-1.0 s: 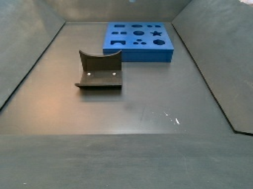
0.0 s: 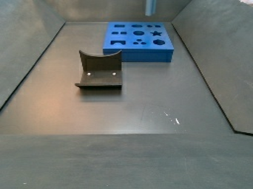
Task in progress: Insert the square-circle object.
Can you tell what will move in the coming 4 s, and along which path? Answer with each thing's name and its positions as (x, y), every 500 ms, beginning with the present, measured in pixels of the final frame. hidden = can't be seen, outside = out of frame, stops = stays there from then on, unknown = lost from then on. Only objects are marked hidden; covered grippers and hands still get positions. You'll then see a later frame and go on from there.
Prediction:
light blue square-circle peg: (151, 7) (151, 8) (151, 10) (153, 10) (155, 11) (156, 11) (157, 11) stops

